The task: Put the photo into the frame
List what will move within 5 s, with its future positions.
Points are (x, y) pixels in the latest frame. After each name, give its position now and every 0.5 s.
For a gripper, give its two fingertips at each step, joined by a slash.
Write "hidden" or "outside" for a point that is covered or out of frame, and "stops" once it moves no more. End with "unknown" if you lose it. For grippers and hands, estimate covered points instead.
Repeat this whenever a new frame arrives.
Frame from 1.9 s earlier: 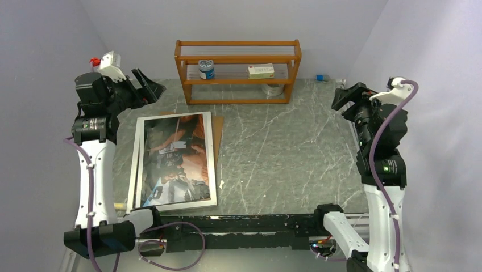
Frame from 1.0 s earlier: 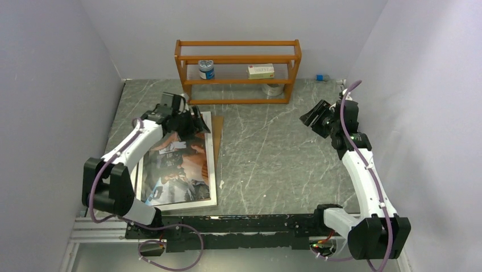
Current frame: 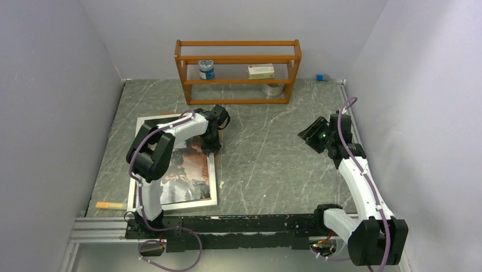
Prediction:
wooden picture frame with white front: (174, 161) (167, 156) (153, 145) (160, 138) (198, 122) (233, 114) (242, 116) (244, 116) (248, 118) (242, 128) (250, 140)
robot's left gripper: (209, 155)/(214, 155) (210, 146)/(214, 145) (195, 138)/(199, 137) (192, 133)/(196, 132) (220, 119)/(223, 118) (238, 103)/(239, 102) (244, 102)/(244, 100) (244, 100)/(243, 98) (245, 102)/(244, 100) (230, 119)/(233, 111) (219, 135)/(226, 130)
robot's right gripper: (300, 134)/(307, 141) (300, 134)/(307, 141) (297, 135)/(304, 142) (293, 135)/(300, 142) (291, 124)/(301, 135) (251, 127)/(263, 133) (237, 127)/(248, 131) (238, 126)/(248, 130) (251, 128)/(253, 129) (272, 138)/(276, 139) (286, 145)/(291, 146)

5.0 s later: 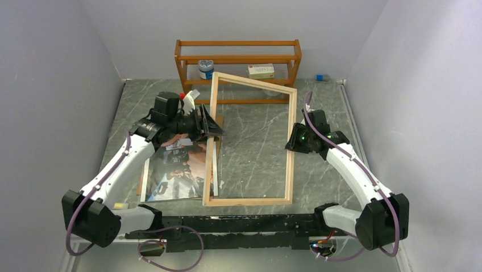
wooden picture frame with white front: (251, 141) (261, 149) (265, 149) (269, 149) (271, 151) (271, 157) stops
robot's left gripper: (219, 138)/(226, 133) (226, 150)/(232, 146) (234, 154)/(241, 150) (229, 160)/(237, 158) (231, 164)/(234, 163) (226, 172)/(232, 171) (194, 142)/(206, 138) (174, 170)/(182, 165) (174, 175)/(182, 169) (173, 168)/(182, 162) (150, 148)/(165, 136)
robot's right gripper: (288, 147)/(293, 148) (298, 155)/(302, 156) (306, 154)/(310, 155) (307, 152)/(314, 153) (301, 140)/(312, 144) (288, 139)/(299, 145) (238, 145)/(247, 150) (209, 155)/(215, 158) (213, 159)/(222, 162) (217, 153)/(227, 156) (221, 135)/(229, 139)

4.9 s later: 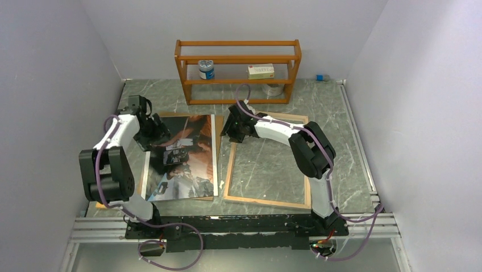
robot's left gripper: (154, 149)/(169, 139) (144, 139)/(156, 128) (147, 137)/(155, 128) (153, 133)/(157, 129) (153, 134)/(158, 129) (152, 134)/(158, 127) (159, 125)/(161, 121) (160, 122)/(161, 111) (162, 118)/(161, 103) (166, 118)/(165, 103) (167, 115)/(165, 105)
robot's right gripper: (221, 135)/(230, 140) (224, 130)/(232, 134) (219, 130)/(226, 133) (215, 135)/(221, 137) stops

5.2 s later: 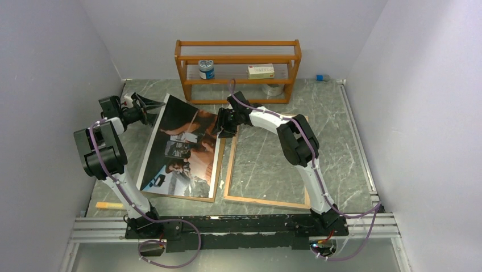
photo print: (183, 150) (183, 150) (183, 150) (184, 150) (184, 152) (184, 155) (184, 154) (188, 152) (192, 149) stops
clear plastic sheet: (183, 150) (183, 150) (183, 150) (184, 150) (184, 152) (184, 155) (184, 154) (188, 152) (192, 149) stops
robot's left gripper: (167, 115)/(165, 104) (167, 111)/(164, 100) (168, 111)/(165, 101) (164, 107)/(164, 102) (164, 107)/(164, 107) (163, 111)/(163, 109) (152, 125)/(161, 115) (157, 127)/(163, 119) (155, 134)/(163, 124) (156, 148)/(162, 142) (156, 148)/(158, 147)
robot's right gripper: (212, 135)/(219, 137) (212, 134)/(219, 137) (212, 134)/(219, 137) (213, 134)/(219, 137) (213, 134)/(219, 137) (213, 134)/(219, 137) (214, 134)/(221, 137) (219, 131)/(226, 134) (223, 130)/(231, 133) stops

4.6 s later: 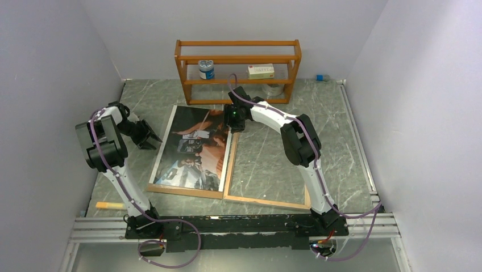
photo print: (194, 148) (194, 148) (194, 148) (194, 148) (194, 148) (194, 148) (192, 146) (182, 141) (187, 145) (193, 149) (194, 150)
clear plastic sheet: (194, 148) (194, 148) (194, 148) (194, 148) (194, 148) (194, 148) (191, 146) (180, 136) (167, 124) (163, 110) (169, 93)
robot's left gripper: (156, 148)/(162, 142) (156, 148)/(157, 148) (149, 142)/(155, 138) (158, 120)/(163, 114) (162, 118)/(166, 111) (167, 120)/(169, 113) (167, 118)/(167, 118) (155, 92)/(155, 92) (141, 82)/(141, 82) (117, 58)/(117, 58) (138, 48)/(138, 48)
robot's right gripper: (223, 130)/(232, 132) (223, 130)/(232, 132) (220, 126)/(230, 127) (208, 135)/(220, 134) (204, 145)/(219, 135) (200, 147)/(213, 136) (199, 146)/(213, 135) (205, 135)/(222, 127) (210, 123)/(229, 120) (226, 95)/(245, 98) (232, 90)/(250, 91)

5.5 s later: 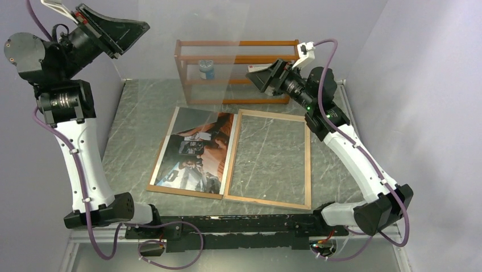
clear plastic sheet: (185, 71) (190, 63) (193, 62) (195, 66) (191, 68) (182, 78) (199, 89) (226, 118) (250, 153) (263, 157) (267, 157)
robot's left gripper: (146, 23)/(146, 23) (141, 10)/(141, 10) (139, 8)/(139, 8) (136, 4)/(136, 4) (137, 2)/(137, 2) (130, 6)/(130, 6) (134, 37)/(136, 22) (162, 127)/(172, 111) (195, 141)/(207, 130) (213, 143)/(226, 137) (221, 142)/(230, 139)
robot's right gripper: (247, 74)/(262, 75) (239, 71)/(249, 68) (231, 65)/(238, 62) (238, 81)/(235, 73) (240, 86)/(238, 82) (232, 93)/(231, 91) (233, 95)/(233, 95) (254, 130)/(254, 130) (276, 147)/(276, 147) (290, 150)/(290, 150) (294, 149)/(294, 149)

